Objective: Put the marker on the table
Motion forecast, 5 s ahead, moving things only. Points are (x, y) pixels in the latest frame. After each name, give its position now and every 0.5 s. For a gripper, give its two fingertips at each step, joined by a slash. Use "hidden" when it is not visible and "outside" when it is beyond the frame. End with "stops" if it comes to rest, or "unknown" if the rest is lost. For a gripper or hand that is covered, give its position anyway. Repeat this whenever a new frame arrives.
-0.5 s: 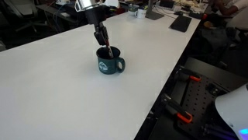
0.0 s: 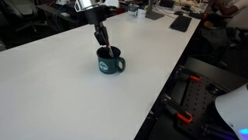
red-capped marker: (110, 51) (107, 51) (105, 51) (103, 51) (100, 54) (99, 55) (99, 55) (99, 56) (99, 57) (101, 54) (101, 54)
gripper: (108, 50)/(107, 52) (108, 50)/(107, 52) (103, 49)/(103, 52) (98, 46)/(98, 49) (98, 43)/(97, 50) (99, 43)/(97, 51) (99, 43)/(98, 53) (98, 47)/(97, 54) (96, 47)/(96, 53) (96, 49)/(96, 52) (96, 49)/(96, 51)

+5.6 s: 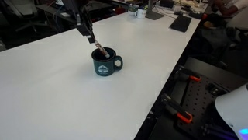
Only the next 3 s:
red-capped marker: (100, 48) (103, 35) (116, 28) (121, 38) (118, 50) (117, 53) (117, 53)
gripper: (92, 40)/(92, 42) (93, 22)/(93, 24) (110, 19)/(109, 21) (115, 30)/(115, 32) (110, 50)/(111, 52) (107, 54)/(109, 57) (106, 55)/(109, 58)

